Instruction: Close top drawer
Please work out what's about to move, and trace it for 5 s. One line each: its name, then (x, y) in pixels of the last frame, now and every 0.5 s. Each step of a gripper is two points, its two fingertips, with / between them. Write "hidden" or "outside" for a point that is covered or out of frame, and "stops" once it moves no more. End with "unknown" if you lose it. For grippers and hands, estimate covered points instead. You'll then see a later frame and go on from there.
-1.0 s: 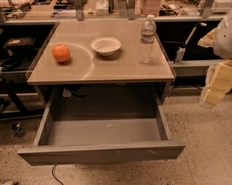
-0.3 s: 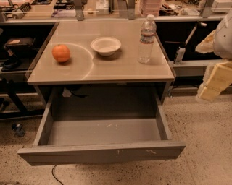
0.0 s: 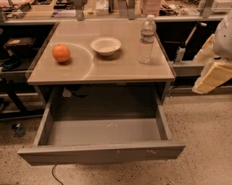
robot gripper with yellow padded fingers: (197, 91)/(194, 61) (196, 80)/(194, 68) (202, 82)/(200, 73) (214, 111)/(212, 103) (214, 148)/(211, 140) (206, 162)/(203, 152) (201, 164)/(199, 154) (194, 164)/(192, 154) (173, 160)/(172, 152) (164, 155)/(164, 148) (161, 153)/(161, 146)

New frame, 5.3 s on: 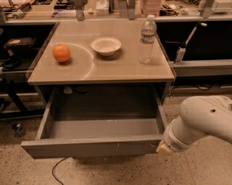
gray top drawer: (103, 120) (103, 117) (103, 114) (103, 110) (103, 106) (103, 102) (103, 98) (103, 94) (103, 92) (103, 92) (103, 89)
robot gripper with yellow padded fingers: (158, 152)/(159, 146) (158, 147)/(159, 140) (157, 141)/(158, 135) (157, 137)/(158, 131) (156, 132)/(158, 126) (156, 127)/(157, 122) (155, 121)/(157, 116) (156, 113)/(157, 108) (155, 110)/(156, 105) (154, 109)/(155, 104) (154, 106)/(155, 102)

